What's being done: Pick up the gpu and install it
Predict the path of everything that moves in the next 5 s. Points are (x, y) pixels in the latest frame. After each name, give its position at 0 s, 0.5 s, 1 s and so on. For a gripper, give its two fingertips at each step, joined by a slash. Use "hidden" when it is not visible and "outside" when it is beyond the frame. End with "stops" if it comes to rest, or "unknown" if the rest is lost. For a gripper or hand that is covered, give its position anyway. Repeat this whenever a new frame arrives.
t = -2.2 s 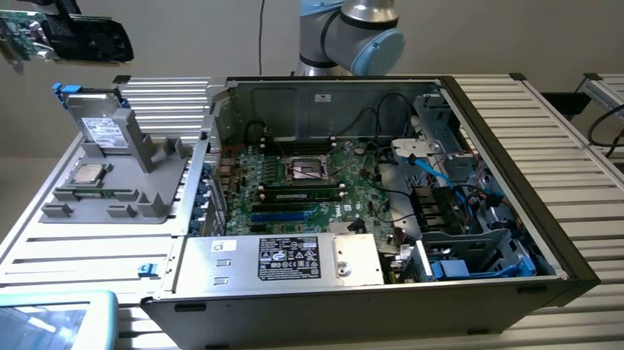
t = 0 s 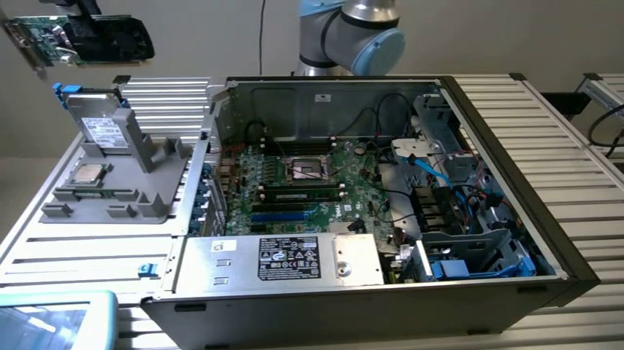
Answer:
green and black graphics card: (81, 40) (100, 40) (118, 39) (137, 39) (155, 39) (175, 39) (193, 39) (212, 39) (231, 39) (250, 39) (268, 39)
gripper: (96, 27)/(89, 33) (115, 27)/(109, 33) (134, 27)/(128, 33) (153, 26)/(148, 33) (172, 26)/(168, 32) (191, 26)/(187, 32) (209, 25)/(206, 32) (228, 25)/(225, 32) (246, 24)/(244, 31) (264, 24)/(263, 31) (282, 24)/(281, 31)

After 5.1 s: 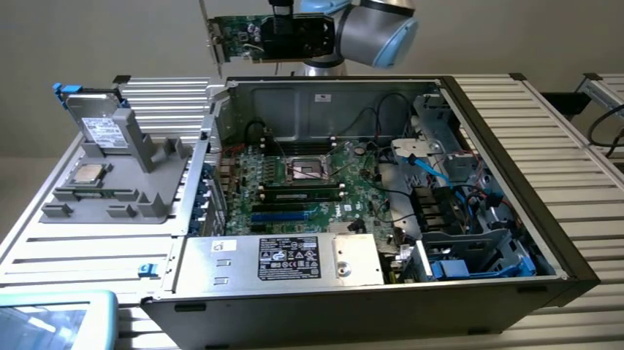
green and black graphics card: (272, 39) (287, 39) (296, 42) (302, 48) (303, 53) (303, 59) (304, 65) (304, 71) stops
gripper: (285, 24)/(285, 31) (301, 24)/(301, 31) (311, 27)/(311, 34) (315, 34)/(316, 41) (316, 42)/(317, 50) (317, 49)/(317, 57) (317, 50)/(318, 58) (318, 57)/(318, 65) (319, 64)/(319, 73) stops

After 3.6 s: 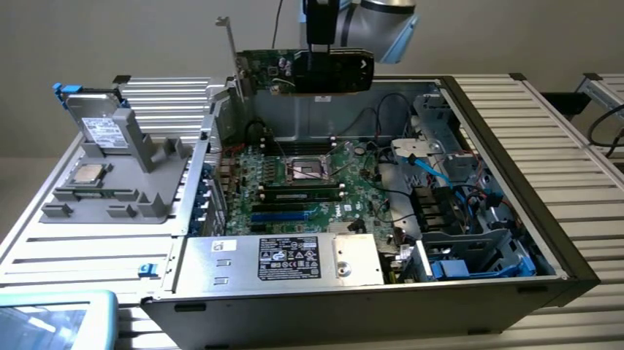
green and black graphics card: (304, 72) (304, 73) (305, 75) (305, 76) (305, 77) (305, 79) (304, 83) (301, 89) (297, 97) (293, 107) (290, 116)
gripper: (318, 59)/(319, 67) (319, 64)/(319, 73) (319, 64)/(319, 73) (319, 64)/(319, 73) (319, 64)/(319, 73) (319, 64)/(319, 73) (318, 69)/(318, 78) (316, 76)/(315, 85) (312, 84)/(311, 93) (308, 93)/(307, 103) (304, 103)/(303, 113)

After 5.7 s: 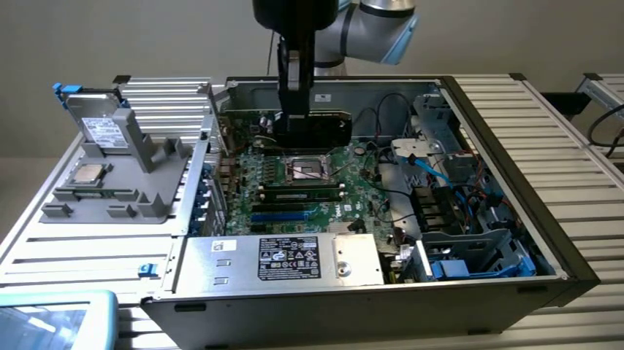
green and black graphics card: (285, 129) (284, 135) (283, 141) (283, 146) (283, 151) (283, 156) (282, 160) (281, 166) (281, 171) (280, 176) (280, 181)
gripper: (299, 118)/(298, 128) (297, 124)/(297, 135) (297, 129)/(297, 139) (298, 134)/(297, 144) (298, 139)/(297, 149) (298, 144)/(297, 154) (298, 149)/(297, 159) (298, 155)/(297, 164) (298, 160)/(297, 169) (298, 165)/(297, 174) (296, 169)/(296, 179)

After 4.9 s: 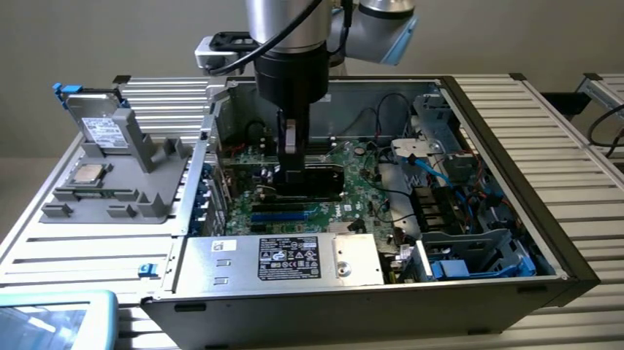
green and black graphics card: (280, 181) (279, 183) (278, 186) (277, 188) (276, 190) (276, 191) (273, 194) (272, 195) stops
gripper: (297, 168)/(296, 178) (295, 173)/(294, 182) (294, 175)/(293, 185) (293, 177)/(292, 187) (293, 180)/(292, 190) (293, 181)/(292, 190) (292, 185)/(291, 194) (288, 188)/(287, 197) stops

